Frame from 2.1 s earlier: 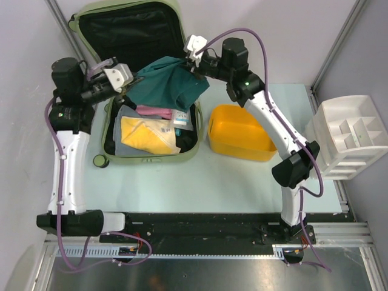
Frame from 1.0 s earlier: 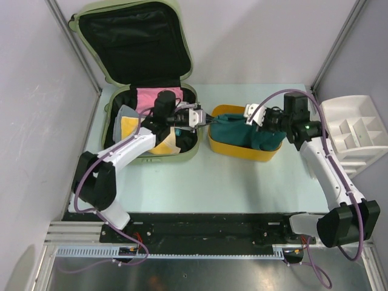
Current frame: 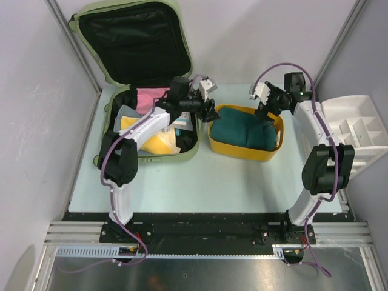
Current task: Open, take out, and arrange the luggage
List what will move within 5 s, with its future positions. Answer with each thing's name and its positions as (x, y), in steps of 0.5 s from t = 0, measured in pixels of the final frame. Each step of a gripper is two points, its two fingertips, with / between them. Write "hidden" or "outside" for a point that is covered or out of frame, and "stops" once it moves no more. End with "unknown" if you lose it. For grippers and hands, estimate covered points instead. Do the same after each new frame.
robot's left gripper: (215, 107)/(220, 116) (169, 94)/(180, 99) (125, 116)/(137, 118) (132, 124)/(139, 126) (143, 122)/(149, 125) (144, 124)/(144, 124) (129, 116)/(129, 116) (119, 113)/(124, 114) (140, 118)/(147, 123) (169, 135)/(173, 144) (167, 136)/(169, 139)
robot's right gripper: (260, 118)/(267, 99) (250, 123)/(257, 108) (245, 133)/(254, 124) (218, 121)/(226, 108) (220, 117)/(228, 106) (221, 117)/(230, 105) (221, 117)/(230, 105) (221, 117)/(229, 105) (214, 120)/(222, 109) (217, 119)/(226, 109) (221, 119)/(230, 109)

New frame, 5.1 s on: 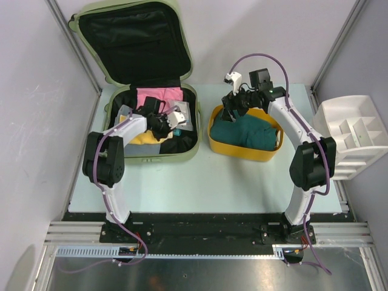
yellow towel: (145, 132) (142, 130) (141, 128) (140, 131) (139, 132) (142, 129) (161, 106) (183, 111) (201, 113) (231, 119) (240, 128)
robot's left gripper: (166, 136)/(166, 136) (158, 122)/(158, 122) (159, 119)/(159, 119) (160, 126)/(160, 126) (158, 126)/(158, 126) (135, 107)/(146, 119) (124, 95)/(139, 105) (138, 96)/(152, 108) (138, 97)/(152, 107) (144, 100)/(158, 111) (146, 106)/(159, 115)
robot's right gripper: (221, 119)/(230, 109) (215, 116)/(225, 106) (170, 131)/(174, 111) (160, 135)/(160, 115) (156, 130)/(155, 123) (156, 122)/(156, 122) (155, 88)/(156, 88) (190, 104)/(190, 104) (205, 107)/(205, 107) (244, 117)/(245, 117) (252, 127)/(259, 131)

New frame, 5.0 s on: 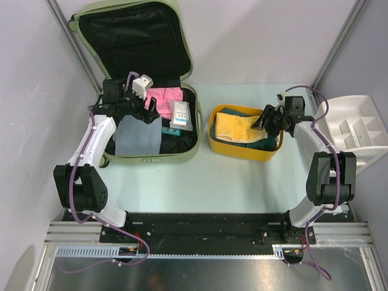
pink towel: (159, 102) (159, 102) (159, 102) (161, 102) (160, 98) (152, 85) (157, 80) (181, 83) (206, 86) (223, 90) (223, 104)
robot's left gripper: (145, 106)/(159, 115) (134, 99)/(148, 100) (136, 104)/(151, 103) (148, 108)/(155, 107) (151, 97)/(151, 97) (143, 82)/(144, 82) (150, 71)/(150, 71) (198, 75)/(198, 75) (215, 78)/(216, 78) (219, 80)/(219, 80) (215, 98)/(216, 98)
robot's right gripper: (252, 127)/(259, 131) (254, 119)/(270, 123) (249, 115)/(266, 117) (251, 109)/(268, 111) (245, 111)/(261, 112) (234, 111)/(250, 110) (220, 114)/(233, 113) (212, 102)/(218, 110) (230, 100)/(235, 109) (226, 105)/(232, 113) (236, 109)/(236, 109)

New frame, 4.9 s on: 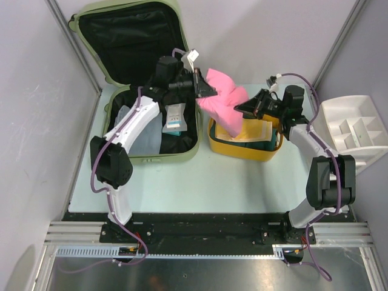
pink towel: (223, 101) (224, 128) (224, 130) (226, 131) (234, 115) (244, 79) (251, 83) (249, 104) (247, 116) (246, 127) (245, 129)
robot's left gripper: (217, 93)/(217, 93) (201, 125)/(211, 124) (200, 128)/(211, 127) (205, 136)/(210, 136) (221, 105)/(221, 105) (233, 68)/(233, 68) (238, 70)/(238, 70) (230, 107)/(230, 107) (228, 122)/(228, 122) (225, 131)/(226, 131) (206, 120)/(214, 124)
robot's right gripper: (235, 108)/(235, 108) (239, 127)/(239, 127) (239, 136)/(239, 136) (241, 137)/(241, 137) (254, 110)/(254, 110) (267, 73)/(267, 73) (272, 70)/(272, 70) (267, 104)/(267, 104) (265, 124)/(265, 124) (264, 134)/(265, 135) (262, 129)/(272, 131)

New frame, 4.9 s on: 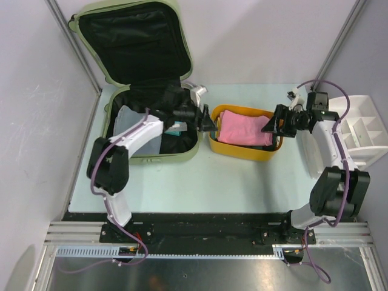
grey-blue folded cloth: (138, 132) (138, 132) (138, 132) (137, 132) (135, 131) (147, 128) (171, 136) (181, 140) (184, 141) (189, 135) (192, 132)
robot's left gripper: (210, 124)/(217, 128) (155, 118)/(168, 119) (145, 132)/(160, 133) (149, 134)/(161, 136) (151, 133)/(151, 133) (152, 122)/(152, 122) (180, 148)/(180, 148) (182, 155)/(182, 155) (181, 156)/(181, 156) (168, 142)/(179, 158) (148, 144)/(161, 139)
robot's right gripper: (262, 130)/(272, 133) (246, 133)/(256, 134) (243, 129)/(254, 130) (249, 120)/(259, 122) (243, 116)/(254, 117) (220, 114)/(231, 113) (198, 121)/(208, 127) (198, 126)/(210, 130) (190, 138)/(202, 144) (198, 134)/(198, 134) (207, 126)/(208, 126)

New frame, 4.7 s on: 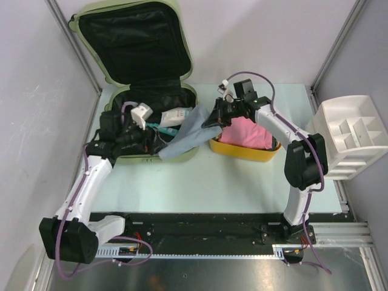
grey-blue folded cloth: (191, 133) (192, 132) (196, 127) (205, 112) (215, 103) (229, 116) (243, 129) (243, 129) (243, 129) (243, 129) (246, 124)
robot's left gripper: (153, 134)/(167, 144) (155, 149)/(167, 141) (175, 153)/(185, 143) (181, 126)/(181, 126) (210, 101)/(210, 101) (230, 124)/(230, 124) (218, 109)/(230, 113) (201, 103)/(213, 111) (180, 107)/(192, 112) (178, 113)/(190, 118) (175, 115)/(187, 120)
robot's right gripper: (204, 127)/(204, 127) (207, 126)/(207, 126) (210, 128)/(210, 128) (212, 119)/(212, 119) (241, 104)/(242, 104) (260, 137)/(260, 137) (263, 122)/(279, 122) (251, 133)/(267, 130) (233, 138)/(247, 125) (225, 153)/(229, 146) (235, 150)/(235, 150)

